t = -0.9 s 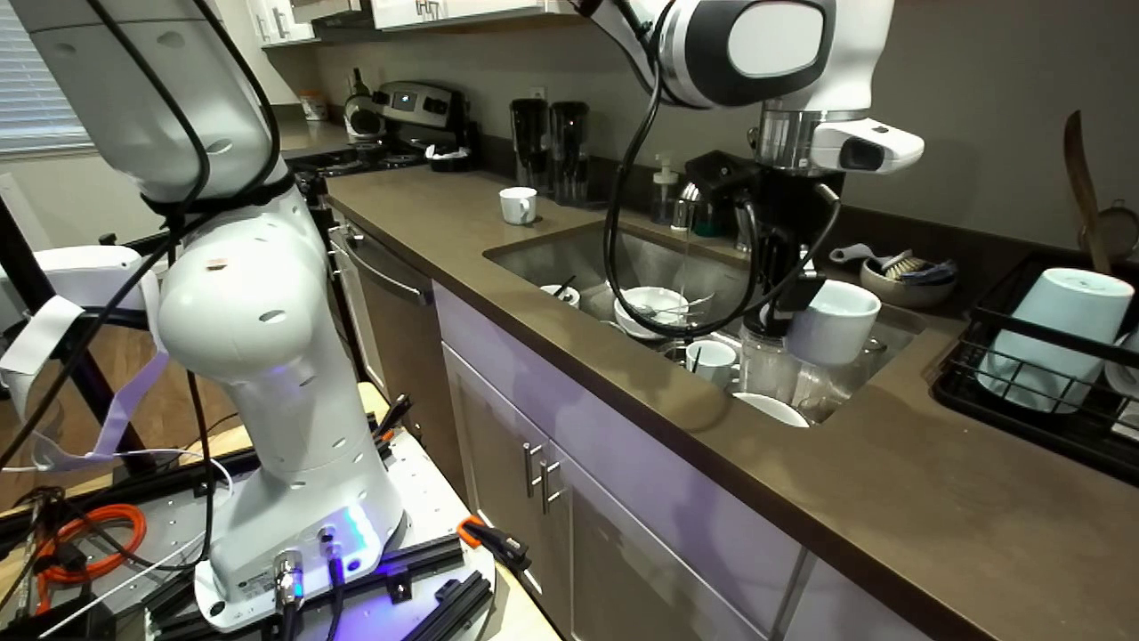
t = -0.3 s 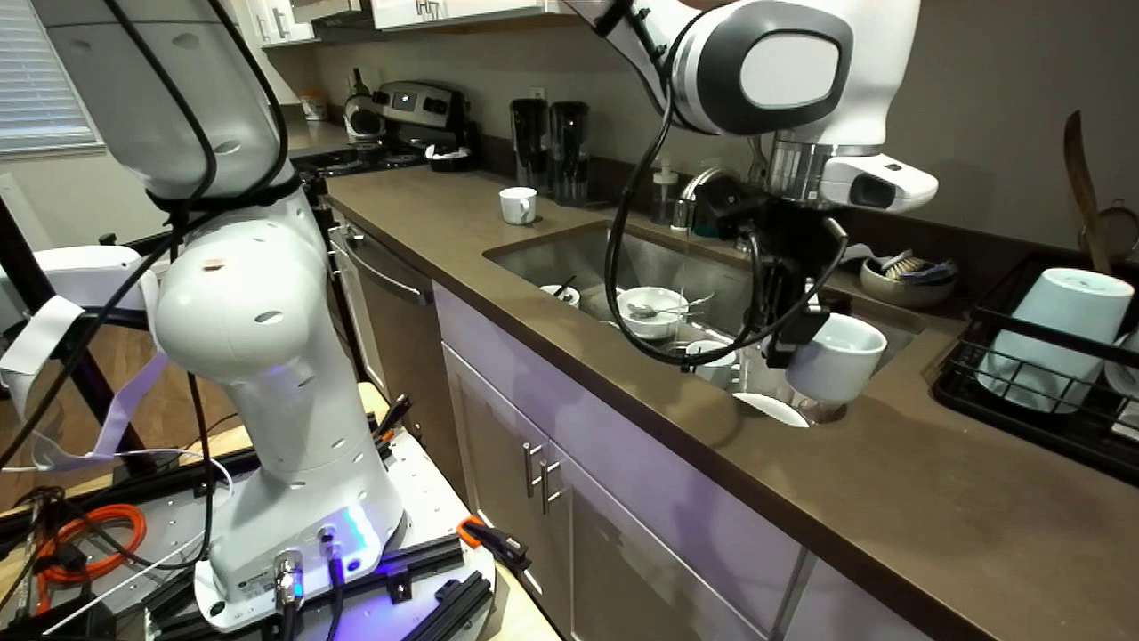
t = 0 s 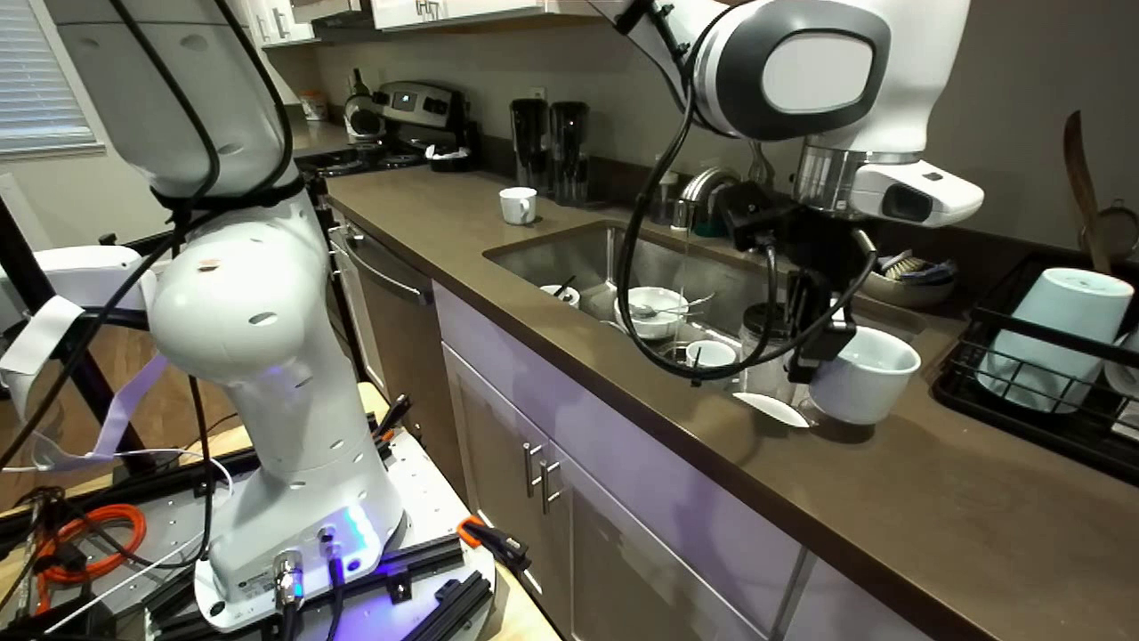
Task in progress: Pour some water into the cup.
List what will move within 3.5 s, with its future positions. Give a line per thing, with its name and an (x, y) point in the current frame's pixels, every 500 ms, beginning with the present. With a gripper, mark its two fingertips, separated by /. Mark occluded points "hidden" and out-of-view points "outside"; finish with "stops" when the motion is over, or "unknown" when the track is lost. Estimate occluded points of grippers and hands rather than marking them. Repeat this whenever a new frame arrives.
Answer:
large white cup: (863, 376) (915, 380) (974, 411) (995, 424) (1016, 437) (1032, 446) stops
gripper: (799, 383)/(795, 375) (847, 383)/(844, 375) (898, 412)/(896, 403) (929, 439)/(926, 429) (944, 442)/(942, 432) (949, 443)/(946, 434) (947, 460)/(938, 428) (936, 449)/(922, 399)

